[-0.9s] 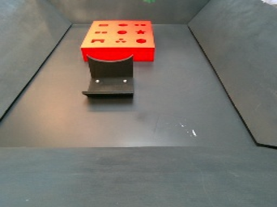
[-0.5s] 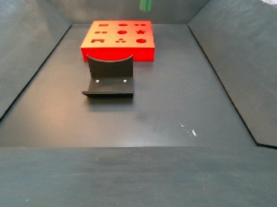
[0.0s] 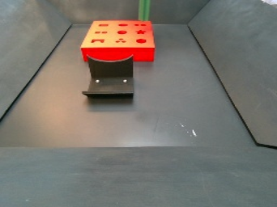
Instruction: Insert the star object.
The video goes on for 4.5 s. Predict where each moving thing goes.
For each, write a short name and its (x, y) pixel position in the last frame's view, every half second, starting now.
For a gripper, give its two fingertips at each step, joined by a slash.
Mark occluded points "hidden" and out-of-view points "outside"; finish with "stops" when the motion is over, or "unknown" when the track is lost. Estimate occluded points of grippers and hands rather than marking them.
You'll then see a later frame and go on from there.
green star peg: (144, 10) (138, 10) (138, 13) (139, 15) (139, 15) (140, 15) stops
robot gripper: outside outside outside outside outside outside outside (140, 3)/(149, 4) (138, 9)/(147, 10) (138, 10)/(147, 12)

